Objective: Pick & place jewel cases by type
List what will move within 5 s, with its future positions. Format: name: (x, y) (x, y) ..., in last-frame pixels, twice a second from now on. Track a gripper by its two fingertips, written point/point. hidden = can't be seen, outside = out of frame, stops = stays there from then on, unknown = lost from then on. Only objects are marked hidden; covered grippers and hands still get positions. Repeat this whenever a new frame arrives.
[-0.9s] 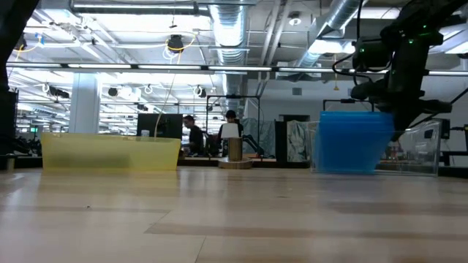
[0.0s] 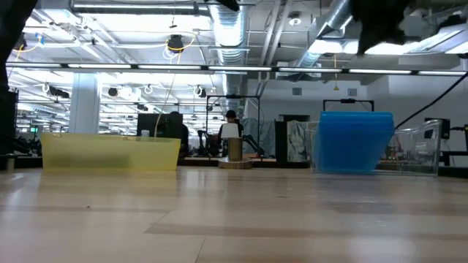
robot's left gripper: (239, 11)/(242, 1) outside outside (150, 9)/outside (125, 13)/outside (127, 15)/outside outside (117, 1)/outside (112, 19)/outside (119, 28)/(101, 6) (118, 68)/(102, 50)
robot's right gripper: (358, 62)/(358, 62) (377, 6)/(377, 6) outside outside (391, 7)/(391, 7) outside outside (401, 25)/(401, 25) (401, 45)/(401, 45) stops

